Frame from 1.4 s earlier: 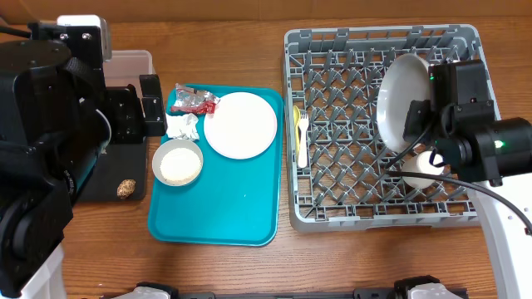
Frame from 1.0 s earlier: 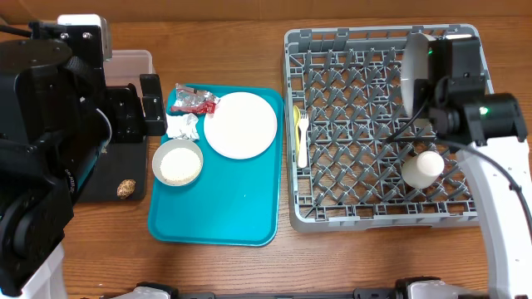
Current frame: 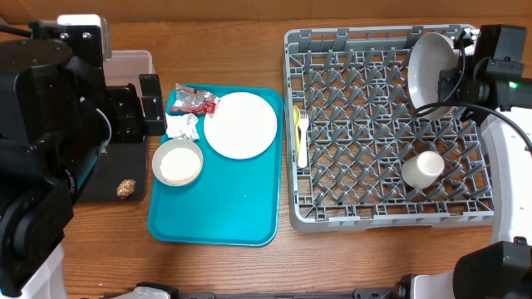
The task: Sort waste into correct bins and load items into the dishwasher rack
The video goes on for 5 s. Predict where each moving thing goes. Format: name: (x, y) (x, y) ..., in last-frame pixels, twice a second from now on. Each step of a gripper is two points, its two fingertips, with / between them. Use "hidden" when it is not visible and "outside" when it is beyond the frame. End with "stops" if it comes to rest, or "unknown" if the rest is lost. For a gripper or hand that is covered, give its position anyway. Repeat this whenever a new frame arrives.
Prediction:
grey plate: (433, 76) hidden hidden hidden hidden (426, 89) (426, 89) hidden hidden hidden hidden
pale pink plate: (240, 125) (240, 125) (240, 125) (240, 125) (240, 125) (240, 125) (240, 125) (240, 125) (245, 135) (245, 134) (228, 105)
robot's left gripper: (85, 83)/(157, 81) (85, 83)/(157, 81) (85, 83)/(157, 81) (85, 83)/(157, 81) (90, 83)/(161, 81) (143, 126)/(196, 116) (204, 141)/(230, 130) (209, 155)/(229, 145) (217, 155)/(218, 154) (214, 149)/(214, 149) (188, 121)/(188, 121)
robot's right gripper: (455, 83)/(460, 83) (439, 89)/(458, 89) (436, 75)/(469, 78) (341, 107)/(364, 108) (272, 124)/(293, 120) (299, 114)/(321, 115) (344, 94)/(369, 99) (348, 107)/(373, 112) (349, 108)/(374, 112) (350, 107)/(375, 112) (345, 106)/(370, 110)

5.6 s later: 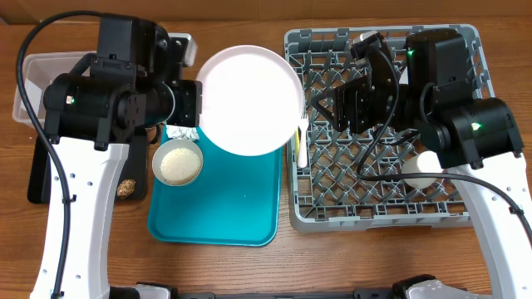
pale pink plate: (249, 100) (268, 107) (281, 102) (308, 91) (403, 79) (407, 85) (407, 105) (407, 106) (405, 105) (405, 105) (399, 92)
robot's left gripper: (199, 103)/(199, 103) (217, 102)/(217, 102) (214, 96)/(229, 100) (183, 79)/(232, 93) (131, 75)/(195, 92) (130, 74)/(194, 91) (130, 77)/(194, 93) (131, 80)/(194, 96) stops
robot's right gripper: (313, 102)/(335, 92) (305, 111)/(314, 102) (310, 108)/(313, 105) (355, 96)/(358, 95) (432, 92)/(435, 92) (431, 86)/(433, 86) (419, 84)/(445, 84) (431, 76)/(452, 78) (426, 126)/(426, 126) (431, 137)/(431, 137) (422, 107)/(422, 107)

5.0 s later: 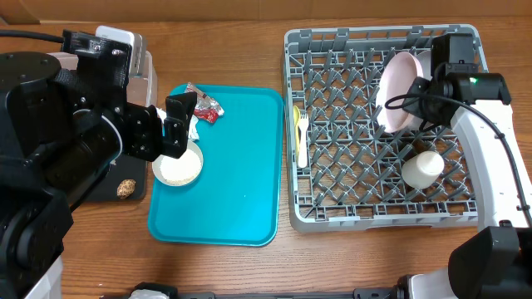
pale pink plate: (399, 92) (400, 78) stops
small white bowl: (177, 162) (177, 162) (177, 162) (177, 162) (177, 162) (177, 162) (176, 162) (168, 160) (146, 156) (117, 156) (89, 155)
white rice: (180, 165) (180, 165) (180, 165) (180, 165) (180, 165) (180, 165) (179, 166) (171, 163) (148, 160) (116, 162) (88, 165)
robot's left gripper: (131, 81)/(194, 97) (128, 81)/(192, 96) (121, 94)/(184, 104) (142, 128)/(189, 123) (138, 140)/(190, 134) (177, 152)/(206, 149) (193, 161)/(208, 159) (199, 168)/(199, 168) (153, 141)/(153, 141) (102, 139)/(102, 139) (96, 148)/(96, 148)
robot's right gripper: (422, 107)/(422, 107) (416, 101)/(434, 109) (410, 90)/(434, 101) (386, 113)/(408, 121) (359, 134)/(390, 137) stops

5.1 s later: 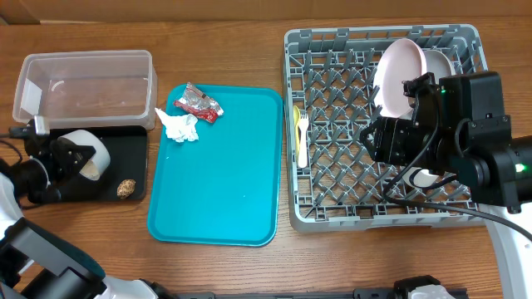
small white bowl: (86, 154) (80, 154) (76, 153) (76, 152) (102, 134) (190, 89) (274, 69) (292, 76) (310, 83) (322, 89) (321, 96)
white rice: (86, 166) (87, 176) (89, 184) stops
robot's left gripper: (93, 149)/(93, 149) (88, 162)/(89, 162) (82, 157)/(82, 157) (83, 157)/(83, 157) (100, 152)/(100, 152) (198, 101)/(198, 101) (287, 94)/(287, 94) (310, 96)/(310, 96) (323, 99)/(323, 99) (323, 99)/(323, 99) (325, 102)/(327, 103)
robot's right gripper: (362, 137)/(388, 140) (362, 138)/(388, 141) (362, 138)/(388, 141) (362, 138)/(388, 142) (362, 137)/(388, 142) (364, 136)/(389, 141) (406, 119)/(432, 131) (407, 120)/(433, 133) (407, 122)/(433, 134) (406, 125)/(432, 137) (406, 127)/(432, 139)

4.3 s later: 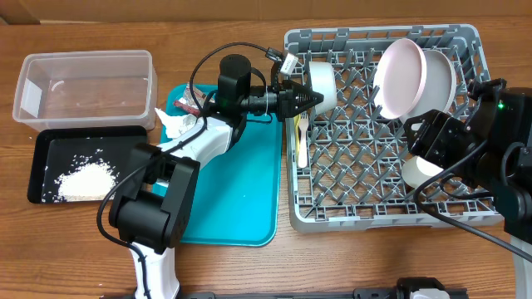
small white bowl: (322, 87) (321, 93) (321, 100) (320, 105) (317, 109) (313, 111) stops
robot's left gripper: (322, 97)/(323, 97) (326, 102)/(326, 103) (319, 101)/(321, 103) (306, 103)/(309, 105) (302, 98)/(307, 107) (269, 65)/(278, 72) (171, 101)/(214, 96) (176, 109)/(217, 105) (190, 99)/(227, 100) (199, 106)/(226, 108) (212, 114)/(212, 114)
robot's right gripper: (406, 125)/(432, 137) (406, 126)/(432, 138) (407, 127)/(433, 139) (408, 127)/(434, 140) (407, 127)/(434, 141) (405, 126)/(437, 142) (404, 120)/(437, 132) (394, 123)/(430, 131) (392, 128)/(428, 136) (390, 133)/(426, 140) (389, 133)/(426, 140)

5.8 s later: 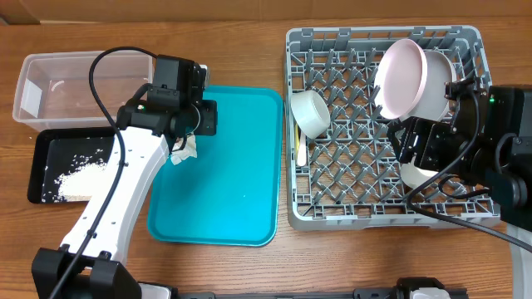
red and silver foil wrapper: hidden (175, 140) hidden (135, 99) stops
crumpled white napkin: (179, 143) (179, 143) (179, 143) (179, 143) (179, 144) (180, 149) hidden hidden hidden (115, 101) (115, 101)
robot's left gripper: (205, 116)/(205, 116) (196, 127)/(196, 127) (126, 65)/(130, 64) (147, 100)/(180, 98) (167, 132)/(199, 127) (184, 147)/(186, 147) (159, 77)/(159, 77) (97, 83)/(126, 76) (111, 81)/(153, 81) (112, 107)/(172, 115) (116, 103)/(175, 110)
robot's right gripper: (389, 133)/(426, 139) (389, 133)/(427, 140) (389, 133)/(426, 140) (389, 130)/(427, 137) (389, 130)/(427, 137) (389, 130)/(427, 137) (389, 130)/(427, 137) (389, 132)/(427, 139) (384, 114)/(429, 118) (394, 134)/(441, 130) (392, 151)/(438, 152)

